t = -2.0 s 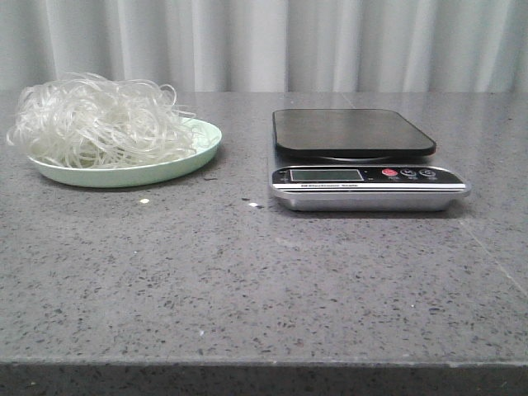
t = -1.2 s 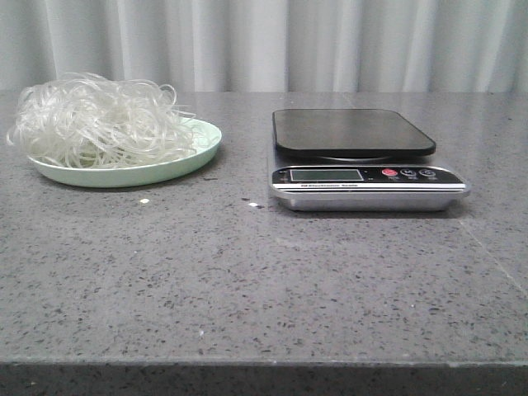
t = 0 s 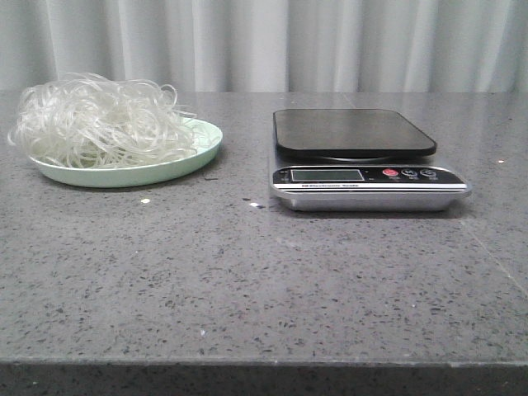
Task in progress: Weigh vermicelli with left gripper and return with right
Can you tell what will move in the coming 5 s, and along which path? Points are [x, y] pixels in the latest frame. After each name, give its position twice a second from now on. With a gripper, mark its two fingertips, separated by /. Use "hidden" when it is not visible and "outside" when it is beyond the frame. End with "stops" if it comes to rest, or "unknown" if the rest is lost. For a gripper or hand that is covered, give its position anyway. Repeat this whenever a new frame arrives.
white vermicelli bundle: [102, 123] [102, 123] [102, 123] [102, 123] [104, 124] [109, 125] [133, 78] [204, 23] [348, 19] [353, 99] [352, 101]
left gripper: outside outside outside [24, 83]/[83, 87] [29, 101]/[94, 114] [47, 115]/[91, 130] outside outside outside [297, 53]/[331, 56] [282, 60]/[332, 59]

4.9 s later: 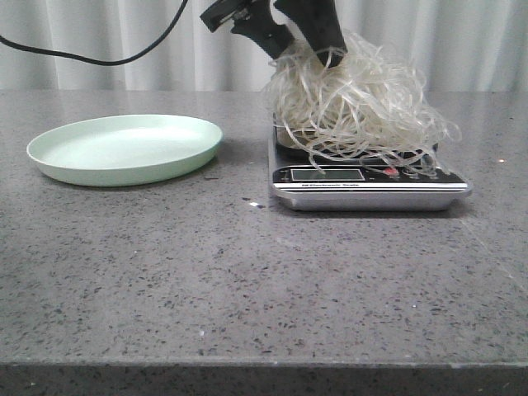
left gripper: [288, 60]/[333, 65] [264, 60]/[328, 41] outside outside outside outside outside outside outside outside outside
right gripper: outside outside outside outside outside outside outside outside [291, 30]/[356, 20] [291, 108]/[349, 84] [307, 116]/[341, 97]

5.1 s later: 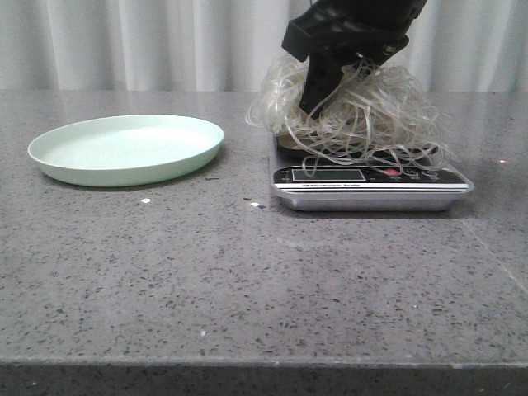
white vermicelli bundle: [347, 109] [352, 94] hidden hidden hidden [118, 114] [118, 115] [116, 118] stops
pale green plate: [125, 150] [125, 150] [125, 150] [127, 150] [132, 150] [137, 149] stops
right gripper: [309, 115]/[340, 97] [319, 84]/[348, 68] outside outside outside [97, 105]/[129, 92] [94, 105]/[139, 90] [79, 28]/[131, 19] outside outside outside

